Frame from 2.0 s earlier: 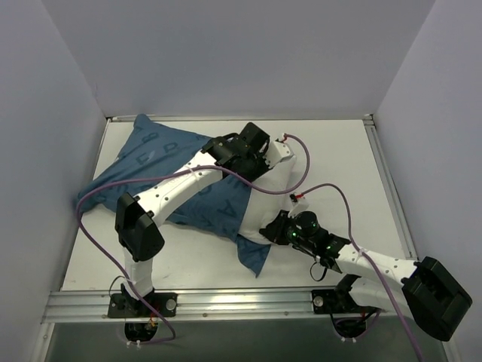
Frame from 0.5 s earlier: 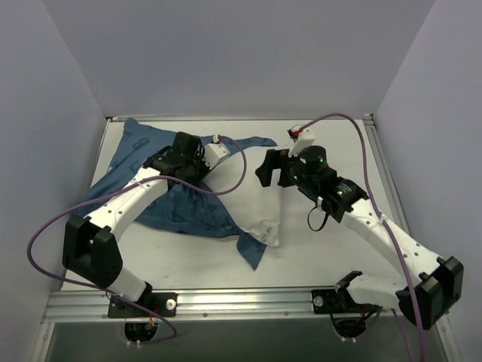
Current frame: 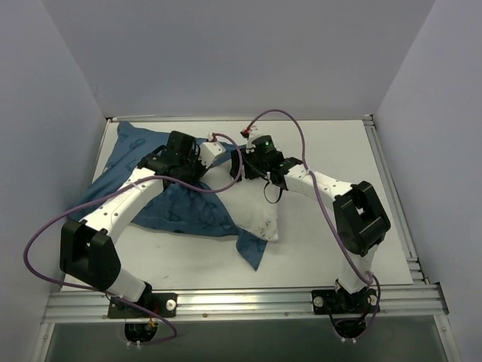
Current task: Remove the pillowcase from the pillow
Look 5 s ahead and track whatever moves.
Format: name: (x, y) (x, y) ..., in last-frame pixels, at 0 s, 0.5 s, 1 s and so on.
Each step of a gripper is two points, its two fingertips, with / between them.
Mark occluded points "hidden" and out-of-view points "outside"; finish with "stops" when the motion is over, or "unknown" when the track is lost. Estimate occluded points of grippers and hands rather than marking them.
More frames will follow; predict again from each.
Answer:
white pillow: (200, 186) (193, 197) (192, 209) (193, 215) (195, 218) (197, 217) (198, 216) (201, 193) (201, 182) stops
blue patterned pillowcase: (167, 186) (159, 193) (157, 205) (163, 209) (168, 213) (169, 215) (172, 216) (172, 185) (171, 170) (170, 164) (171, 164)
robot's left gripper: (199, 180)/(199, 180) (196, 164)/(208, 178) (217, 164)/(228, 183) (222, 181)/(222, 181) (203, 175)/(203, 175) (188, 156)/(204, 171) (169, 188)/(181, 210) (162, 182)/(171, 194) (173, 170)/(188, 192) (192, 207)/(204, 227) (197, 201)/(211, 217)
robot's right gripper: (231, 174)/(245, 169) (232, 182)/(234, 181) (236, 203)/(237, 202) (237, 205)/(238, 204) (252, 211)/(253, 211) (255, 199)/(256, 199) (255, 195)/(257, 195) (252, 188)/(254, 189) (251, 178)/(252, 179) stops

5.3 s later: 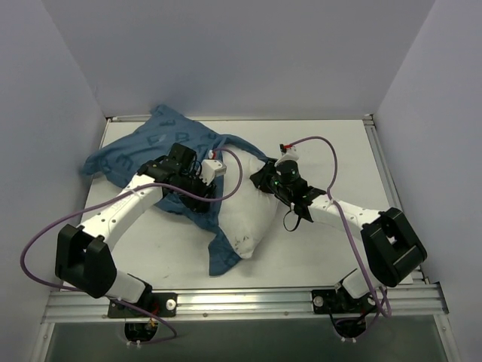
white pillow: (203, 179) (210, 172) (213, 171) (214, 173) (215, 172) (215, 170) (217, 167) (217, 168) (213, 174) (213, 193) (212, 221)
blue patterned pillowcase: (171, 164) (177, 158) (183, 155) (183, 155) (183, 151) (183, 150) (178, 154) (174, 161) (176, 165) (175, 176) (181, 196)
robot's left gripper: (203, 205)/(209, 212) (190, 198)/(190, 198) (192, 195)/(192, 195) (191, 192)/(191, 192) (191, 192)/(191, 192) (188, 191)/(188, 191) (189, 190)/(189, 190) (173, 172)/(173, 172) (151, 179)/(151, 179) (135, 169)/(152, 185) (218, 159)/(228, 182)
robot's right gripper: (251, 178)/(253, 178) (265, 171)/(266, 172) (257, 174)/(271, 171) (213, 229)/(233, 206) (207, 232)/(219, 211) (220, 219)/(232, 203) (241, 201)/(241, 201) (261, 190)/(262, 189) (252, 205)/(253, 204) (243, 233)/(244, 232) (231, 285)/(232, 284)

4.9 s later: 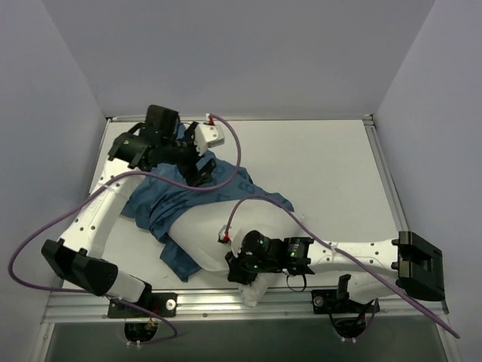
white pillow: (213, 219) (209, 225) (203, 224) (194, 223) (194, 223) (192, 223) (192, 222) (196, 220) (218, 206) (238, 188) (238, 185)
blue patterned pillowcase: (185, 195) (170, 200) (162, 203) (150, 210) (150, 210) (149, 210) (146, 213) (141, 217) (167, 202) (185, 187) (187, 184)
robot's left gripper: (202, 156)/(212, 180) (236, 180)/(242, 197) (223, 175)/(223, 175) (219, 163)/(219, 163) (218, 163)/(218, 163) (215, 161)/(215, 161) (179, 160)/(179, 160) (147, 160)/(147, 160) (122, 120)/(146, 132) (111, 212)/(128, 229) (121, 209)/(125, 213)
robot's right gripper: (229, 279)/(230, 278) (232, 286)/(232, 285) (234, 283)/(235, 281) (234, 182)/(255, 169) (236, 185)/(251, 171) (224, 204)/(235, 192) (240, 199)/(241, 199) (249, 199)/(249, 199) (270, 184)/(271, 184) (282, 160)/(283, 160) (283, 158)/(284, 158)

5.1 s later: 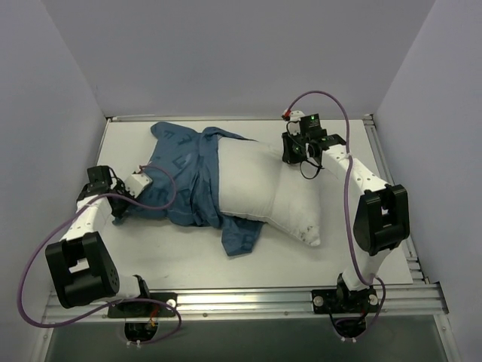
white pillow: (238, 185) (240, 184) (242, 186) (254, 188) (163, 198) (184, 198) (197, 195) (218, 181) (246, 170) (282, 162) (307, 160)
blue patterned pillowcase: (187, 183) (180, 182) (173, 183) (174, 189) (105, 203) (126, 203) (141, 198) (166, 174) (179, 167) (177, 152) (127, 165)
robot's left gripper: (123, 210)/(123, 210) (84, 207)/(84, 207) (67, 201)/(67, 201) (54, 192)/(54, 192) (38, 149)/(38, 149) (81, 152)/(81, 152) (89, 161)/(89, 161) (95, 165)/(95, 165) (82, 154)/(82, 154) (26, 119)/(26, 119) outside
robot's right gripper: (284, 158)/(285, 157) (289, 156)/(290, 156) (295, 156)/(295, 156) (339, 146)/(340, 146) (342, 132)/(342, 132) (203, 179)/(225, 162) (202, 203)/(224, 189) (222, 190)/(244, 182) (266, 171)/(267, 171) (305, 169)/(306, 169) (340, 170)/(340, 171)

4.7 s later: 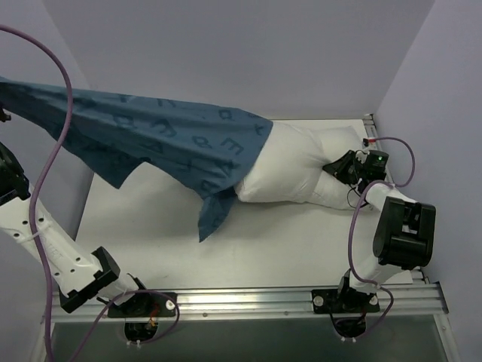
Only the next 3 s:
white pillow: (295, 164) (318, 156) (308, 156) stops
blue patterned pillowcase: (154, 140) (102, 188) (128, 202) (150, 213) stops
robot's left gripper: outside outside (124, 101)/(124, 101) (154, 179)/(154, 179) (133, 198)/(135, 199) (112, 185)/(137, 193) (87, 194)/(119, 198)
robot's right gripper: (325, 169)/(326, 170) (346, 171)/(347, 171) (324, 166)/(325, 167) (322, 166)/(323, 167) (323, 166)/(324, 167) (320, 157)/(338, 169) (333, 169)/(355, 183)

